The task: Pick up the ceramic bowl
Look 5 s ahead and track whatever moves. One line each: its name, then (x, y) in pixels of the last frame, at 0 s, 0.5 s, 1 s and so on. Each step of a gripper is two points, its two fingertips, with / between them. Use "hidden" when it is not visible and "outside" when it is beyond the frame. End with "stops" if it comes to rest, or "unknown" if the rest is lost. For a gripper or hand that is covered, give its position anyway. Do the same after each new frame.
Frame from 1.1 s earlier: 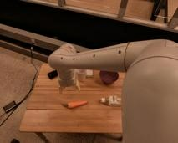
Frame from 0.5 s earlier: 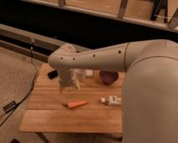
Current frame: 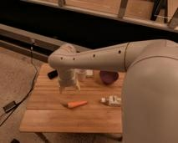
robot's right gripper: (62, 94)/(79, 92) (62, 94)/(79, 92) (62, 94)/(79, 92) (62, 94)/(79, 92) (65, 92)/(82, 91) (75, 85)/(91, 85) (85, 79)/(100, 80) (91, 74)/(106, 76) (93, 69)/(108, 72) (95, 70)/(108, 72) (95, 72)/(108, 74)

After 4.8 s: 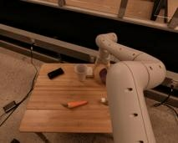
robot's right gripper: (95, 71)/(108, 73) (95, 73)/(107, 76) (95, 76)/(107, 77) (98, 77)/(105, 78) (100, 78)/(101, 78) (99, 78)/(100, 78) (98, 77)/(99, 77) (98, 76)/(99, 76) (98, 73)/(99, 73) (97, 72)/(98, 72) (97, 72)/(98, 72)

